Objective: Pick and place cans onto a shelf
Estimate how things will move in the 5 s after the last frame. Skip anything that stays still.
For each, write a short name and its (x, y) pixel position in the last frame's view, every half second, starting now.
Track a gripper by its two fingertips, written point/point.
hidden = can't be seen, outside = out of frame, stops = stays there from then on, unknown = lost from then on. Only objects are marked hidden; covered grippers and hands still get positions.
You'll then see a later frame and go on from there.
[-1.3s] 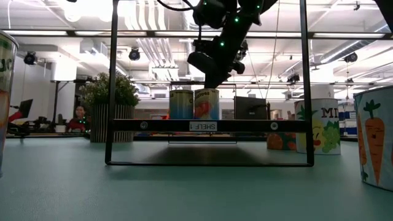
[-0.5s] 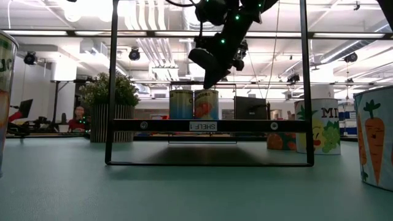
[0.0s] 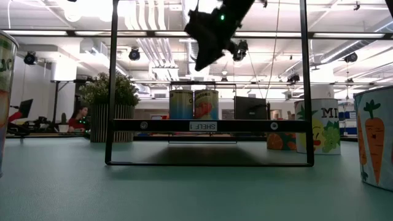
robot's right gripper: (198, 70)/(199, 70) (208, 47)/(208, 47) (252, 52)/(252, 52) (283, 66)/(283, 66) (293, 67)/(293, 67) (304, 65)/(304, 65) (308, 70)/(308, 70) (318, 71)/(314, 78) (328, 78)/(319, 86) (330, 79)/(320, 87) (331, 84)/(321, 90)

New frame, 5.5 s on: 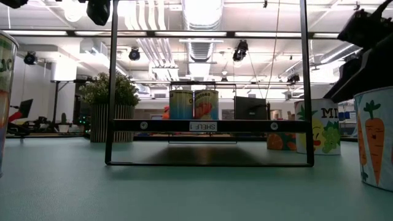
mixed fruit can: (317, 126) (317, 126) (316, 126) (315, 127) (314, 127) (314, 120) (303, 69) (270, 70) (236, 70) (202, 71) (185, 85)
robot's right gripper: (336, 99)/(326, 102) (339, 111)/(328, 112) (335, 113)/(325, 114) (328, 117)/(320, 116) (322, 126)/(316, 123) (321, 113)/(315, 115) (308, 60)/(304, 69) (265, 36)/(269, 44) (223, 51)/(230, 59) (200, 65)/(210, 72) (178, 82)/(189, 85)

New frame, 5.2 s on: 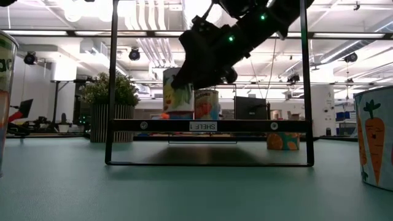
mixed fruit can: (179, 91) (184, 98) (183, 100) (183, 103) (183, 103) (182, 103) (179, 103) stops
robot's left gripper: outside outside outside outside outside outside outside (127, 26)/(127, 26) (142, 69)/(142, 69) (157, 90)/(157, 90) (161, 91)/(161, 91)
robot's right gripper: (176, 85)/(189, 89) (181, 93)/(192, 95) (178, 93)/(193, 96) (182, 78)/(195, 84) (209, 84)/(214, 85) (203, 101)/(204, 101) (195, 94)/(195, 94) (205, 79)/(205, 79) (198, 83)/(198, 83) (195, 86)/(196, 86) (194, 86)/(194, 86)

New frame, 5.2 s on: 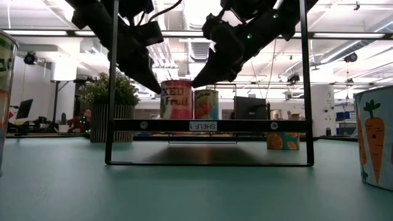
robot's left gripper: (162, 91)/(162, 91) (151, 93)/(151, 93) (158, 95)/(158, 95) (160, 95)/(160, 95) (148, 100)/(148, 100) (140, 58)/(140, 58) outside stops
robot's right gripper: (193, 85)/(193, 85) (198, 88)/(198, 88) (192, 99)/(193, 99) (193, 100)/(193, 100) (197, 101)/(198, 101) (213, 71)/(213, 71) (269, 50)/(269, 50) (296, 89)/(296, 89) (290, 105)/(290, 105) (287, 117)/(290, 117) (290, 127)/(291, 125)

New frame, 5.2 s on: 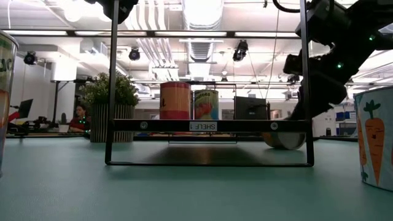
mandarin orange can: (284, 134) (285, 128) (286, 123) (274, 102) (246, 81) (230, 91) (227, 101) (230, 104) (233, 108) stops
robot's right gripper: (288, 126)/(289, 124) (281, 125)/(277, 122) (285, 135)/(281, 138) (270, 90)/(274, 102) (237, 68)/(245, 91) (219, 81)/(228, 104) (218, 91)/(229, 114) (226, 94)/(237, 116) (233, 94)/(244, 114) (246, 82)/(253, 94) (247, 110)/(247, 110)

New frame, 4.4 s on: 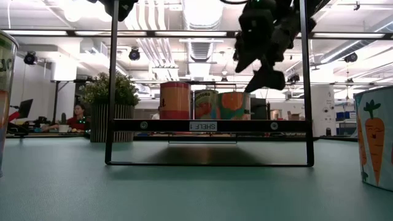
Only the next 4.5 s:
mandarin orange can: (233, 108) (233, 108) (229, 107) (222, 106) (219, 106) (211, 104) (198, 103) stops
robot's left gripper: outside outside outside outside outside outside outside (165, 40)/(165, 40) (177, 71)/(177, 71) (183, 82)/(183, 82)
robot's right gripper: (238, 74)/(246, 91) (248, 107)/(249, 107) (241, 96)/(241, 96) (229, 91)/(229, 91) (229, 84)/(229, 84) (228, 115)/(228, 115) (214, 87)/(214, 87) (217, 91)/(217, 91) (212, 93)/(212, 93) (208, 92)/(208, 92)

